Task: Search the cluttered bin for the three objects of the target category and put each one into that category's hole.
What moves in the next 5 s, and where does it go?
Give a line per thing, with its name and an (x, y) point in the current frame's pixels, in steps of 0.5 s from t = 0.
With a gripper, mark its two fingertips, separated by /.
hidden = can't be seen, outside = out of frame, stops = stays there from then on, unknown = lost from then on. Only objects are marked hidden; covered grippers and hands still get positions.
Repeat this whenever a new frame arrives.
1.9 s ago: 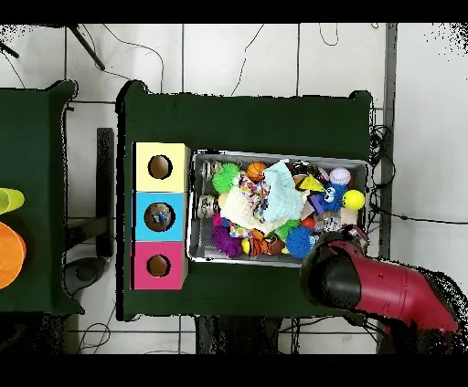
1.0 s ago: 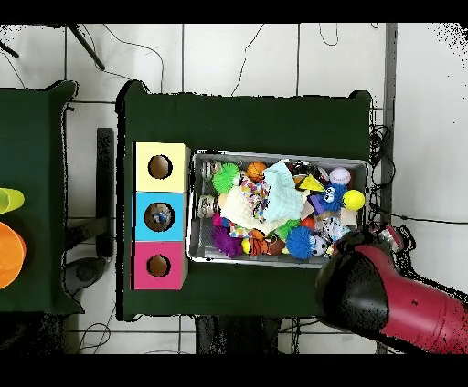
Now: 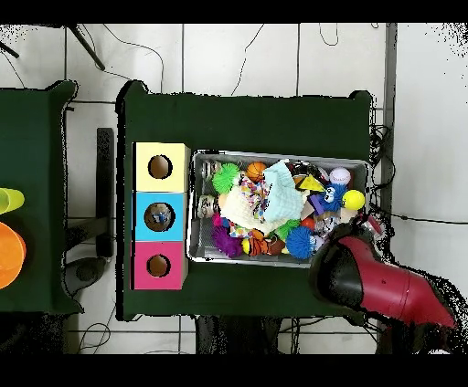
gripper: (363, 217)/(363, 217) (358, 232)/(371, 224) (359, 239)/(372, 231) (360, 234)/(373, 226) (356, 232)/(370, 225) (332, 242)/(345, 234) (323, 243)/(335, 236) (324, 251)/(336, 243) (333, 243)/(345, 235) (335, 232)/(347, 224) (331, 220)/(344, 212)

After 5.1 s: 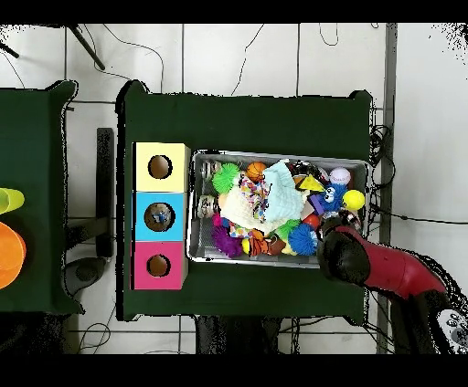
shiny blue-white patterned toy: (331, 222) (331, 222) (331, 221) hidden hidden hidden hidden hidden hidden hidden (330, 235)
gripper: (330, 219)/(343, 211) (328, 221)/(340, 213) (331, 219)/(342, 211) (331, 214)/(342, 206) (328, 213)/(339, 204) (330, 219)/(339, 210) (335, 225)/(345, 215) (335, 227)/(345, 217) (336, 223)/(343, 216) (344, 223)/(344, 223) (348, 223)/(348, 223)

